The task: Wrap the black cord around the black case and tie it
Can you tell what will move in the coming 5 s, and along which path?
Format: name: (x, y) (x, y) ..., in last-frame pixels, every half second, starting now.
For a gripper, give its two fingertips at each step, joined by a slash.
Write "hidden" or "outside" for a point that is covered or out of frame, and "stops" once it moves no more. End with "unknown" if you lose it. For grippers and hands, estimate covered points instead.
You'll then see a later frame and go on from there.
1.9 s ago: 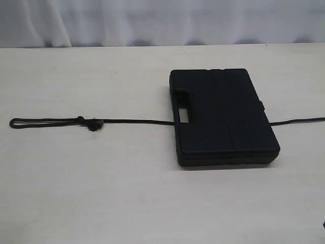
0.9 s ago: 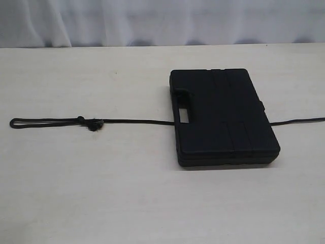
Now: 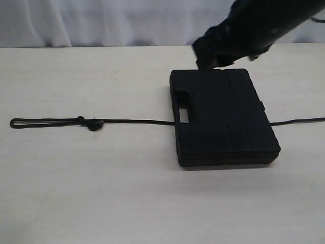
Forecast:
black plastic case: (223, 118) (223, 118) (223, 118) (223, 118) (224, 117) (220, 112) (197, 105) (185, 105) (198, 110) (208, 113) (215, 112)
robot's right gripper: (202, 64)/(226, 58) (165, 99)/(185, 93) (169, 105)/(188, 101) (164, 118)/(181, 116) (171, 119)/(178, 118) (174, 101)/(182, 100) (165, 64)/(174, 67) (165, 68)/(172, 73) (178, 71)/(185, 76) (188, 70)/(200, 77) (196, 66)/(209, 72)

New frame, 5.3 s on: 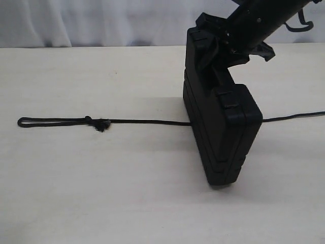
black plastic case: (219, 110) (222, 110) (225, 109) (234, 106) (251, 103) (239, 94) (241, 91) (241, 89) (227, 92) (223, 96) (221, 98)
black cord with loop: (147, 121) (149, 121) (151, 121) (157, 119) (169, 116) (172, 116) stops
robot's right gripper: (202, 69)/(212, 72) (205, 68)/(215, 72) (204, 67)/(218, 72) (208, 62)/(227, 69) (225, 61)/(242, 66) (220, 53)/(228, 59) (214, 41)/(220, 48) (226, 50)/(231, 56) (211, 49)/(214, 55) (207, 52)/(209, 58) (207, 52)/(209, 58)

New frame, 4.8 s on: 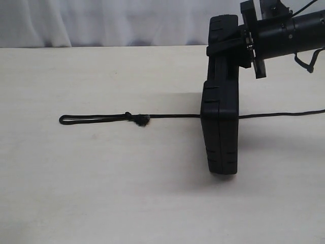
black plastic case: (221, 98) (221, 98) (221, 98) (221, 98) (223, 97) (230, 99) (230, 99) (234, 100) (238, 101) stops
robot's left gripper: outside outside outside (241, 92)/(241, 92) (248, 92)/(248, 92) (248, 89)/(248, 89) (246, 89)/(246, 89) (252, 92)/(252, 92) (254, 93)/(254, 93) stops
robot's right gripper: (207, 52)/(209, 58) (207, 52)/(209, 58) (207, 52)/(209, 58) (207, 52)/(209, 59) (207, 54)/(210, 60) (210, 56)/(217, 67) (223, 45)/(231, 56) (233, 46)/(242, 57) (247, 41)/(260, 49) (250, 36)/(266, 40) (234, 49)/(259, 51)

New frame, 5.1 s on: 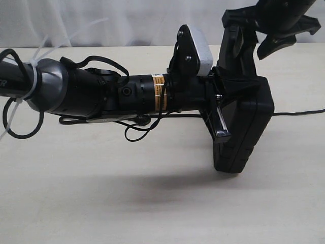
black plastic case: (241, 101) (244, 101) (244, 97) (241, 87) (241, 89) stops
robot's left gripper: (256, 95)/(256, 95) (257, 97)/(257, 97) (217, 96)/(217, 96) (202, 115)/(202, 115) (198, 115)/(198, 115) (199, 116)/(199, 116) (199, 116)/(199, 116) (185, 112)/(185, 112) (107, 54)/(107, 54) (103, 94)/(107, 114) (116, 114)/(117, 122)
robot's right gripper: (233, 55)/(258, 57) (236, 67)/(249, 69) (238, 63)/(249, 64) (236, 58)/(248, 60) (234, 59)/(247, 60) (232, 46)/(248, 48) (234, 47)/(246, 48) stops

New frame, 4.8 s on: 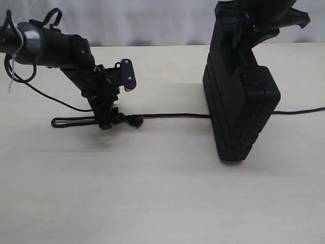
black cord with loop: (167, 115) (167, 117) (169, 128) (169, 128) (172, 127) (190, 124) (197, 123) (198, 124) (198, 125) (201, 127) (205, 120)
robot's left gripper: (115, 103)/(117, 125) (121, 132)/(122, 133) (160, 129)/(174, 129) (146, 129)/(164, 146) (149, 139)/(161, 151) (180, 125)/(182, 125) (154, 100)/(174, 101) (171, 115)/(154, 133) (181, 124)/(162, 139) (166, 138)/(164, 140) (162, 119)/(162, 122)

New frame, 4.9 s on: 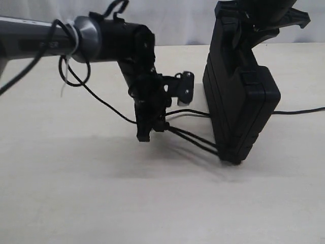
black cord with loop: (205, 123) (203, 106) (194, 103) (180, 113) (180, 113) (181, 111) (195, 117) (195, 117) (197, 120) (203, 121) (205, 108)
robot's left gripper: (162, 129)/(161, 132) (146, 91)/(147, 94) (152, 58)/(152, 58) (142, 80)/(142, 80) (127, 103)/(142, 115) (149, 118)/(150, 118) (171, 111)/(191, 106) (172, 101)/(161, 122) (174, 119)/(161, 132) (167, 137)/(166, 139) (162, 98)/(162, 99)

